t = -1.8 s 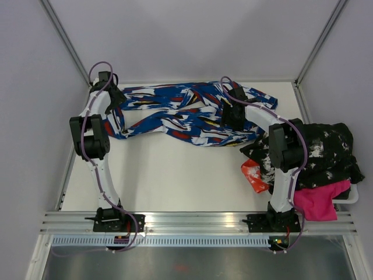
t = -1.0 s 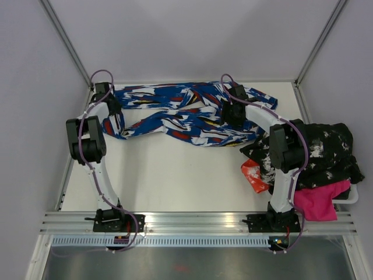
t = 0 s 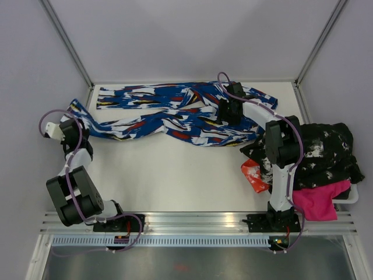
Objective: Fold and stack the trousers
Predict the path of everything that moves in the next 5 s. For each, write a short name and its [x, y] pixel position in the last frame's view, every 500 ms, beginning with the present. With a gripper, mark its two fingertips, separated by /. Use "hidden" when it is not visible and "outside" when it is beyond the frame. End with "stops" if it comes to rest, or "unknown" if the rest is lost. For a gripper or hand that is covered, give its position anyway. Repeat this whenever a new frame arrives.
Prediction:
blue patterned trousers: [189, 114] [190, 115] [190, 114] [198, 110] [207, 110] [210, 110] [208, 110] stops
robot's left gripper: [81, 131]/[81, 131] [79, 148]/[82, 132] [107, 99]/[120, 91] [141, 101]/[155, 98] [134, 97]/[148, 92] [134, 95]/[142, 88] [133, 100]/[133, 100] [114, 104]/[114, 104] [109, 103]/[112, 100] [108, 121]/[119, 114] [115, 135]/[126, 130]
robot's right gripper: [217, 123]/[228, 125] [223, 125]/[235, 127] [241, 121]/[246, 122] [258, 110]/[262, 111] [279, 108]/[286, 111] [244, 93]/[255, 95] [260, 83]/[272, 86] [264, 89]/[278, 93] [255, 95]/[269, 100] [252, 89]/[267, 94] [254, 87]/[271, 93]

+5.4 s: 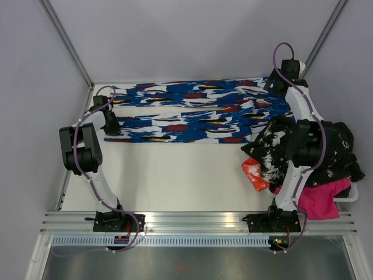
robot's left gripper: [119, 133]/[119, 133] [107, 135]/[107, 135] [104, 135]/[104, 135] [98, 119]/[108, 113] [102, 102]/[112, 95] [106, 100]/[117, 93] [108, 101]/[117, 95] [113, 100]/[113, 99] [109, 101]/[109, 101] [103, 101]/[105, 99] [84, 97]/[96, 87]
robot's right gripper: [268, 89]/[284, 97] [284, 88]/[301, 97] [285, 91]/[302, 100] [267, 98]/[279, 104] [251, 95]/[259, 98] [265, 82]/[278, 89] [270, 78]/[284, 86] [272, 84]/[286, 92] [273, 83]/[287, 92] [273, 89]/[287, 97] [277, 98]/[291, 108]

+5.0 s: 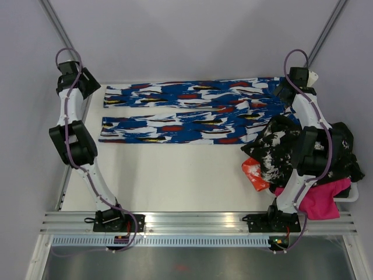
blue patterned trousers: [204, 111] [204, 111] [204, 111] [204, 111] [204, 111] [204, 111] [204, 107] [205, 100] [209, 96] stops
robot's left gripper: [87, 97]/[99, 88] [102, 145]/[107, 132] [104, 142]/[107, 130] [106, 145]/[110, 134] [110, 138]/[110, 138] [110, 137]/[110, 137] [109, 130]/[109, 130] [101, 111]/[101, 111] [98, 90]/[98, 90] [101, 89]/[101, 89] [102, 98]/[102, 98]
robot's right gripper: [278, 96]/[292, 106] [279, 107]/[291, 119] [287, 109]/[299, 122] [293, 117]/[303, 132] [288, 118]/[297, 133] [284, 125]/[292, 139] [289, 123]/[289, 123] [295, 100]/[295, 100] [294, 78]/[294, 78] [287, 78]/[287, 78] [280, 77]/[280, 77]

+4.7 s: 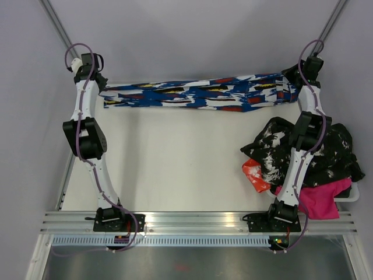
blue patterned trousers: [211, 93] [208, 95] [207, 95] [207, 95] [207, 95] [207, 95] [205, 102] [202, 115] [201, 122] stops
robot's left gripper: [100, 89]/[100, 89] [102, 98]/[102, 98] [96, 98]/[105, 84] [94, 82]/[104, 69] [113, 97]/[114, 96] [121, 98]/[121, 98] [119, 108]/[119, 108] [114, 129]/[114, 129] [107, 116]/[111, 112] [120, 116]/[128, 108] [125, 123]/[132, 115]
robot's right gripper: [283, 73]/[283, 73] [280, 76]/[280, 76] [276, 68]/[285, 77] [276, 62]/[288, 71] [279, 88]/[284, 92] [275, 93]/[275, 93] [276, 103]/[276, 103] [278, 119]/[278, 119] [279, 115]/[279, 115] [272, 102]/[273, 102] [268, 105]/[271, 106]

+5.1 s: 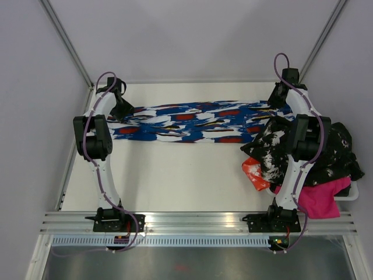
blue patterned trousers: [201, 122] [201, 121] [201, 120] [201, 119] [203, 117] [204, 111] stops
robot's left gripper: [126, 123]/[132, 116] [131, 115]/[131, 115] [131, 110]/[131, 110] [130, 109]/[130, 109] [128, 106]/[128, 106] [126, 97]/[126, 97] [125, 101]/[126, 98] [108, 105]/[118, 93] [100, 123]/[107, 112] [104, 118]/[110, 109] [106, 111]/[106, 111]
robot's right gripper: [268, 105]/[271, 106] [263, 104]/[271, 110] [272, 101]/[280, 108] [280, 106]/[280, 106] [283, 102]/[283, 102] [282, 91]/[282, 91] [278, 89]/[278, 89] [261, 77]/[272, 84] [231, 84]/[244, 87] [220, 89]/[232, 91] [221, 88]/[233, 90]

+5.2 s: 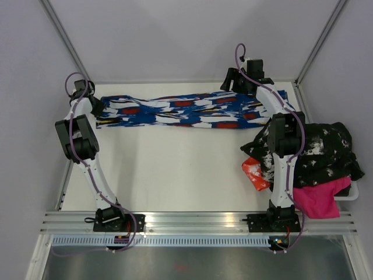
blue patterned trousers: [202, 110] [202, 110] [202, 110] [202, 110] [202, 111] [202, 111] [202, 111] [202, 111] [202, 111] [195, 112] [183, 113]
robot's left gripper: [103, 113]/[105, 110] [102, 119]/[107, 112] [104, 120]/[108, 113] [105, 117]/[105, 117] [98, 110]/[98, 110] [98, 123]/[104, 116] [87, 120]/[98, 108] [95, 118]/[107, 109] [106, 116]/[110, 115] [100, 117]/[100, 117] [86, 94]/[86, 94]
robot's right gripper: [221, 89]/[233, 91] [221, 89]/[233, 91] [221, 91]/[233, 93] [221, 92]/[233, 94] [222, 96]/[234, 98] [222, 96]/[234, 98] [223, 98]/[235, 100] [224, 99]/[236, 101] [226, 99]/[240, 102] [236, 88]/[251, 92] [233, 93]/[247, 98]

